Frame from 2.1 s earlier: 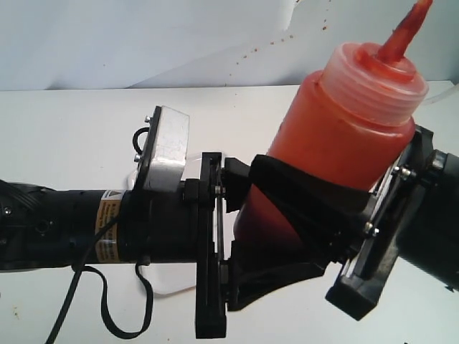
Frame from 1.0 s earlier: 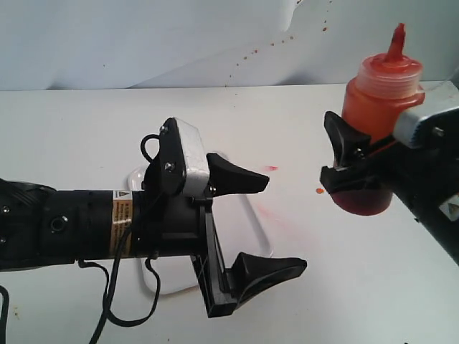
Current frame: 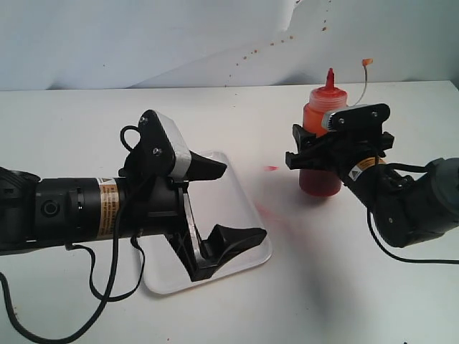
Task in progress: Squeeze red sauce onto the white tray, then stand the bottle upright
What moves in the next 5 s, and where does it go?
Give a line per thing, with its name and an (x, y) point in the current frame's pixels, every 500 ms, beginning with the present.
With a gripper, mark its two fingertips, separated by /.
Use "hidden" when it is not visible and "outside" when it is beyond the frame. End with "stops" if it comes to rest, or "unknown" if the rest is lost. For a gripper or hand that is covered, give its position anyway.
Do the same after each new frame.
red sauce squeeze bottle: (323, 141) (323, 145) (323, 147) (323, 148) (323, 148) (324, 149) (327, 150) (330, 151) stops
robot's right gripper: (293, 130)/(329, 122) (292, 135)/(328, 127) (292, 136)/(328, 127) (292, 137)/(327, 128) (289, 139)/(330, 128) (287, 142)/(331, 131) (281, 138)/(336, 123) (286, 129)/(343, 113) (294, 104)/(356, 93) (320, 34)/(393, 32) outside

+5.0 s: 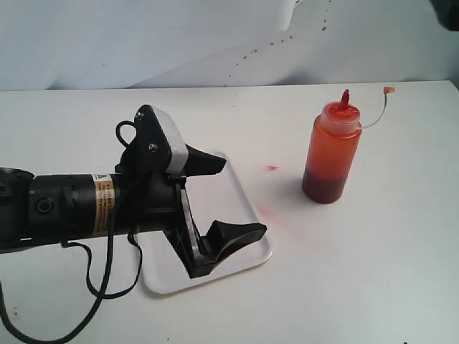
robot's left gripper: (226, 166)/(264, 229) (193, 81)/(247, 153) outside/(120, 32) outside outside outside outside outside outside outside outside

